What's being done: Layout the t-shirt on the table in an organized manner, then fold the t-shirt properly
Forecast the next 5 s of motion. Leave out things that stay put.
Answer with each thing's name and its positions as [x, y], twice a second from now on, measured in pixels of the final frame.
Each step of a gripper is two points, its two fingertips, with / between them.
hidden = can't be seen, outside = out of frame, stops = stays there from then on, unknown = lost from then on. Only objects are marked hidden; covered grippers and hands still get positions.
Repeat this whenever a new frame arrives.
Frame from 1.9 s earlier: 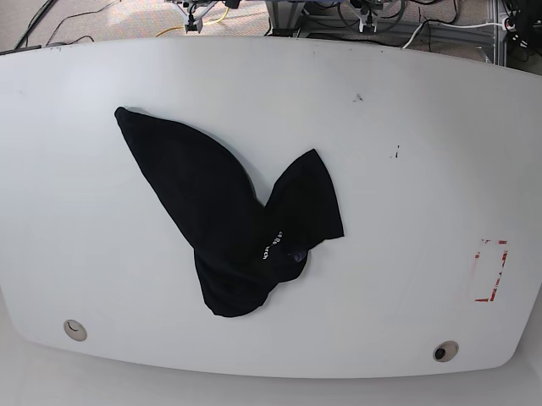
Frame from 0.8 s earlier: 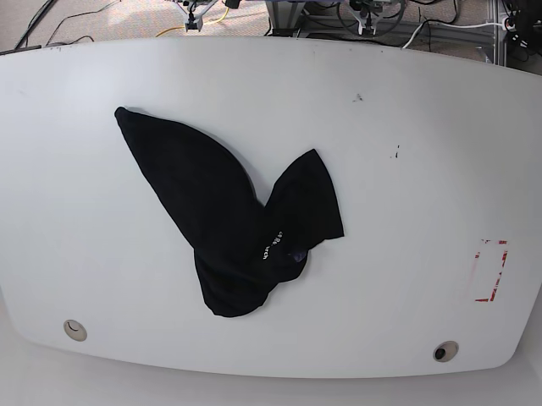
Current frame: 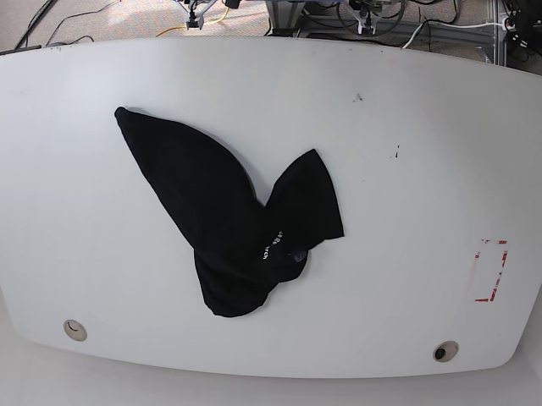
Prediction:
robot's left gripper: [361, 10]/[361, 10] [361, 9]/[361, 9] [361, 9]/[361, 9] [360, 9]/[360, 9] [360, 9]/[360, 9] [361, 10]/[361, 10] [362, 10]/[362, 10] [364, 5]/[363, 5] [373, 2]/[373, 2] outside outside
robot's right gripper: outside outside outside outside outside [212, 1]/[211, 1] [211, 6]/[210, 6] [207, 3]/[207, 3] outside outside outside

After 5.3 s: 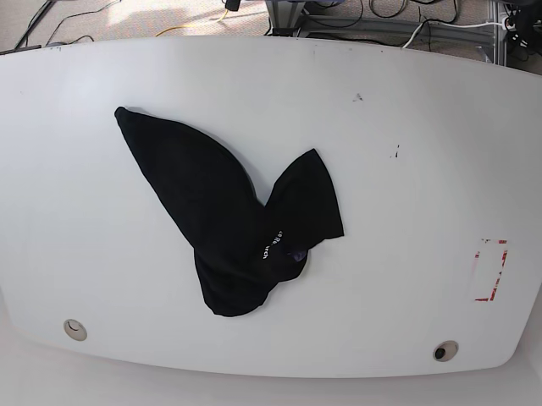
robot's left gripper: outside outside outside outside [437, 31]/[437, 31] [439, 66]/[439, 66] [441, 104]/[441, 104] [442, 127]/[442, 127] [429, 156]/[429, 156] [423, 173]/[385, 167] [416, 185]/[379, 179]
robot's right gripper: outside outside outside outside outside [154, 24]/[153, 25] [149, 75]/[148, 75] [146, 114]/[145, 114] [138, 150]/[137, 150] [141, 164]/[116, 167] [129, 155]/[107, 155]

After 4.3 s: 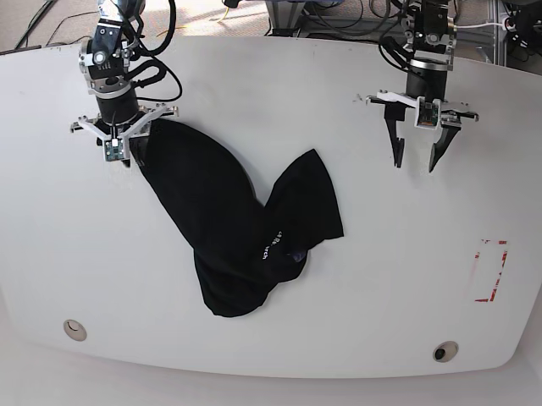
robot's left gripper: [427, 170]/[402, 166] [419, 182]/[382, 176] [417, 189]/[380, 183] [417, 188]/[380, 183] [417, 187]/[380, 182] [416, 189]/[380, 183] [408, 221]/[364, 215] [393, 242]/[347, 242] [366, 230]/[324, 230] [354, 232]/[312, 230] [340, 234]/[314, 232]
robot's right gripper: [136, 163]/[128, 164] [141, 163]/[118, 165] [130, 145]/[108, 144] [125, 128]/[107, 124] [130, 125]/[112, 120] [127, 122]/[125, 122] stops

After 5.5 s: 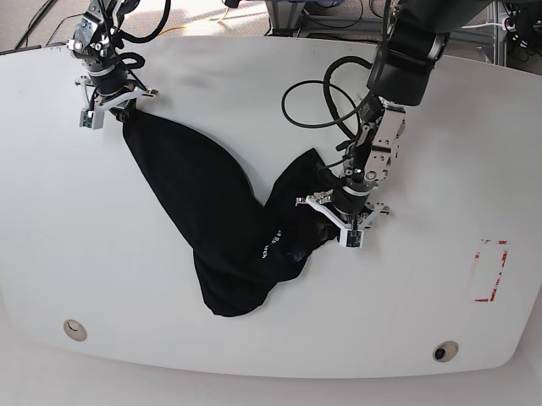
black t-shirt: [235, 211] [240, 209] [248, 212] [262, 233] [258, 259] [264, 296] [289, 329] [304, 338] [309, 354] [306, 358] [306, 330]
robot's left gripper: [336, 236]/[321, 235] [329, 234]/[327, 233] [354, 249]/[352, 249] [397, 293]/[395, 293] [421, 345]/[419, 345] [458, 376]/[455, 376] outside outside outside outside outside
robot's right gripper: [129, 122]/[127, 122] [129, 122]/[127, 122] [123, 136]/[122, 136] [110, 174]/[108, 174] [77, 243]/[75, 243] [62, 280]/[60, 280] [55, 330]/[53, 329] [43, 365]/[41, 365] [38, 395]/[36, 395] [31, 400]/[29, 400] [42, 353]/[40, 353]

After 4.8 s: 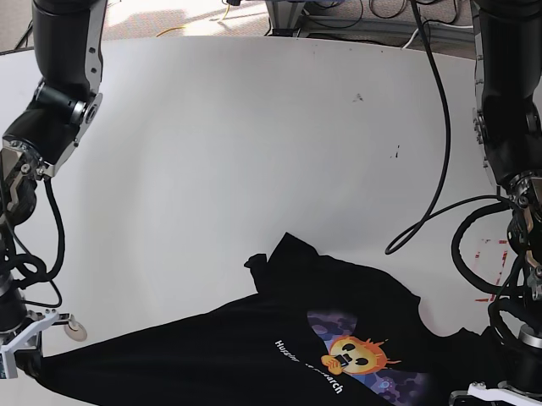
black t-shirt: [303, 350] [311, 301] [318, 252] [323, 215] [326, 188] [326, 171] [326, 159] stops
robot's left gripper: outside [482, 402]/[479, 402] [485, 322]/[483, 322] [480, 228]/[478, 228] [482, 167]/[480, 167] [476, 131]/[474, 131] [486, 112]/[463, 111] [503, 132]/[467, 131] [538, 193]/[501, 196] outside/[505, 246] outside/[509, 252]
robot's right gripper: [38, 376]/[36, 376] [59, 312]/[57, 313] [84, 239]/[82, 239] [106, 175]/[104, 175] [124, 132]/[123, 132] [125, 110]/[124, 110] [143, 95]/[108, 100] [146, 106]/[104, 112] [167, 177]/[123, 188] [227, 218]/[184, 233] [279, 220]/[240, 239]

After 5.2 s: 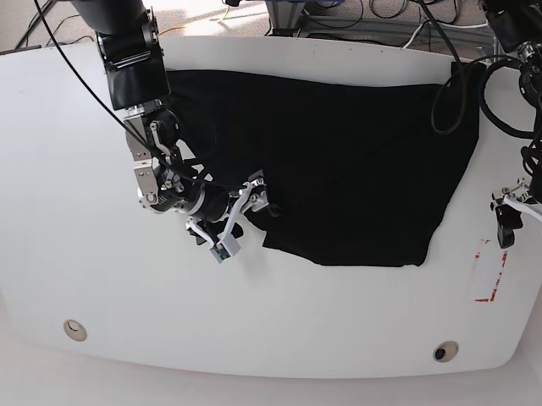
robot's left gripper: outside/[508, 250] outside/[507, 247] [537, 242]/[499, 246] [536, 242]/[498, 247] [530, 240]/[492, 245] [527, 237]/[490, 243] stops
robot's right gripper: [282, 215]/[245, 234] [277, 216]/[249, 229] [268, 222]/[255, 229] [262, 226]/[261, 226] [260, 224]/[259, 225] [271, 130]/[270, 131] [260, 73]/[259, 74] [243, 55]/[239, 59] [249, 64]/[222, 93] [247, 171]/[213, 198] [248, 194]/[214, 219]

